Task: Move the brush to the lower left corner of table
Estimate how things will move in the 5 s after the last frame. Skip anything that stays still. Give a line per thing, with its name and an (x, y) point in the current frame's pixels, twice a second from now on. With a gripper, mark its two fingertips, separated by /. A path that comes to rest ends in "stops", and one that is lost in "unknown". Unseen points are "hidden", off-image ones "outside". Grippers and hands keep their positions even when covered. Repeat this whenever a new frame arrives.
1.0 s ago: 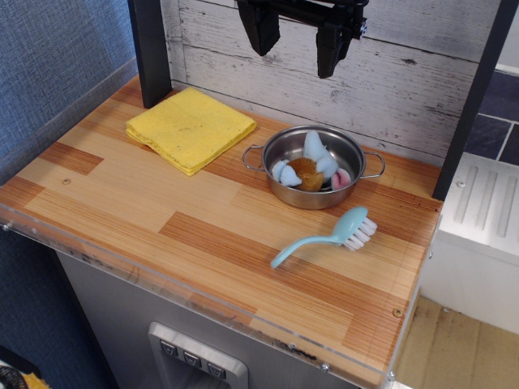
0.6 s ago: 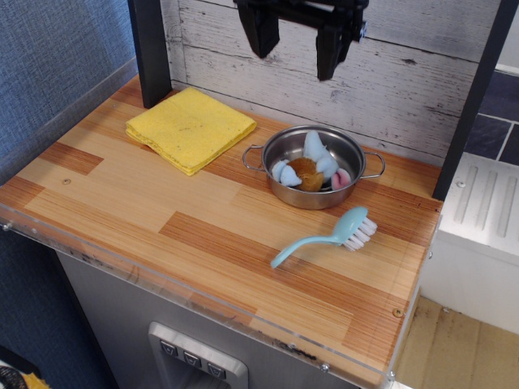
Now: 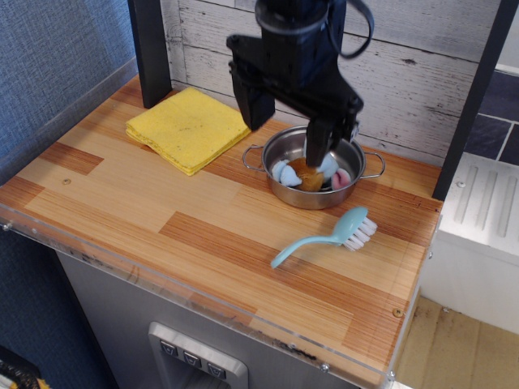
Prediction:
light blue dish brush: (332, 237) (332, 237) (332, 237) (334, 240) (337, 245) (352, 241) (368, 172) (289, 71) (147, 43) (47, 111) (44, 169)
black robot gripper: (254, 130)/(314, 166) (263, 198)/(309, 246) (264, 253)/(302, 306) (268, 260)/(295, 296) (277, 271)/(286, 280) (288, 265)/(297, 273) (300, 206)/(311, 214) (238, 127)/(254, 133) (129, 99)/(148, 99) (61, 166)/(79, 158) (66, 226)/(84, 217)

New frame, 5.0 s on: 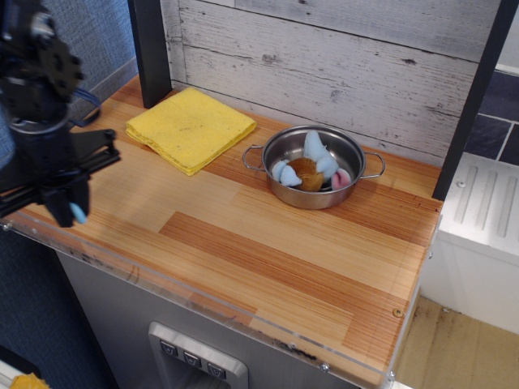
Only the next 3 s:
light blue dish brush: (44, 169) (83, 173) (95, 183) (84, 189) (76, 201) stops
black robot gripper: (66, 226)/(84, 217) (102, 217)/(118, 208) (117, 224)/(131, 216) (103, 234)/(129, 217) (105, 229)/(153, 201) (112, 181)/(167, 154) (120, 132)/(181, 106)

